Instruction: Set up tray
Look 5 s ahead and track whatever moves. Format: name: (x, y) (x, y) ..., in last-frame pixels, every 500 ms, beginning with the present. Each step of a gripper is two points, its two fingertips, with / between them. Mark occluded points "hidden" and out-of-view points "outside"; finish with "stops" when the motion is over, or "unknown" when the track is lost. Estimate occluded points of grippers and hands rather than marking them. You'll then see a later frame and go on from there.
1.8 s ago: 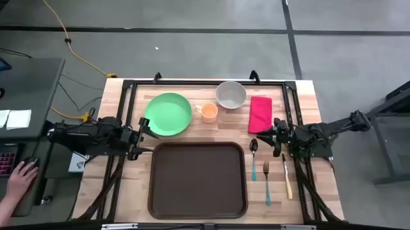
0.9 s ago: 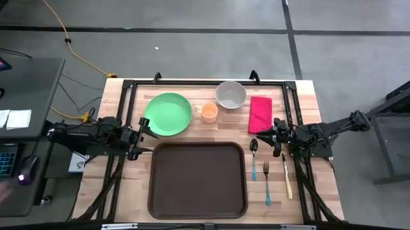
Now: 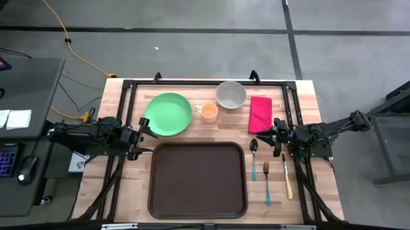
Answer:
robot's left gripper: (159, 139)/(155, 152) (159, 139)/(155, 152) (159, 139)/(155, 152) (159, 139)/(155, 152) (159, 139)/(155, 152) (157, 133)/(153, 147) (161, 132)/(156, 146) (185, 127)/(179, 142) (199, 117)/(195, 132) (200, 114)/(197, 129) (198, 106)/(197, 120)

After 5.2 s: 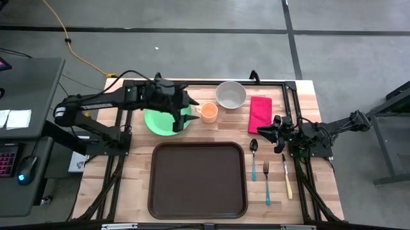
robot's left gripper: (199, 103)/(198, 116) (202, 98)/(203, 110) (206, 104)/(208, 115) (203, 98)/(207, 108) stops

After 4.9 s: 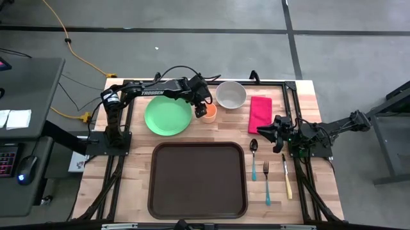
orange cup: (208, 112) (207, 113) (207, 113) (207, 112) (207, 111) (206, 111) (203, 112) (199, 114) (189, 124) (179, 135) (177, 140)
robot's left gripper: (204, 101)/(206, 108) (205, 102)/(206, 105) (207, 104)/(208, 104) (208, 104)/(208, 105) (207, 108)/(207, 109) (207, 98)/(207, 98) (201, 99)/(201, 99) (198, 103)/(198, 104) (190, 110)/(190, 111) (177, 123)/(177, 124) (174, 128)/(174, 129)

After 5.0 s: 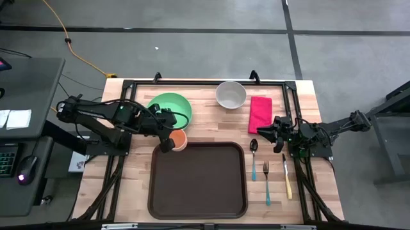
orange cup: (177, 140) (173, 143) (167, 149) (163, 151) stops
robot's left gripper: (174, 128)/(174, 129) (170, 131)/(171, 132) (162, 138)/(163, 139) (158, 141)/(159, 142) (157, 138)/(157, 138) (157, 140)/(158, 141) (157, 142)/(158, 143) (160, 141)/(161, 142) (161, 144)/(162, 145) stops

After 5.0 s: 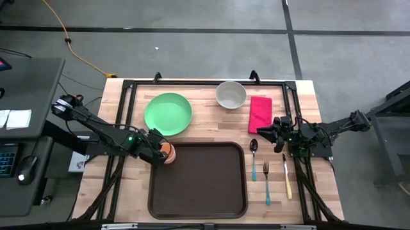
robot's left gripper: (161, 144)/(162, 145) (161, 145)/(162, 146) (160, 145)/(161, 147) (159, 144)/(163, 149) (159, 144)/(164, 150) (159, 142)/(163, 147) (158, 135)/(163, 141) (160, 124)/(164, 130) (154, 113)/(159, 118) (146, 102)/(152, 106) (143, 97)/(149, 101)

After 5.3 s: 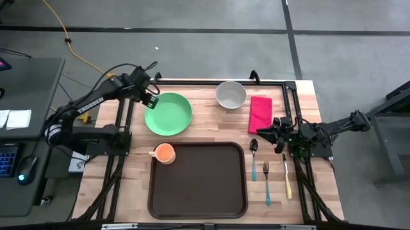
robot's left gripper: (144, 95)/(150, 99) (143, 96)/(149, 100) (144, 96)/(150, 100) (146, 100)/(152, 103) (144, 98)/(149, 102) (146, 102)/(152, 105) (146, 103)/(151, 106) (146, 105)/(151, 108) stops

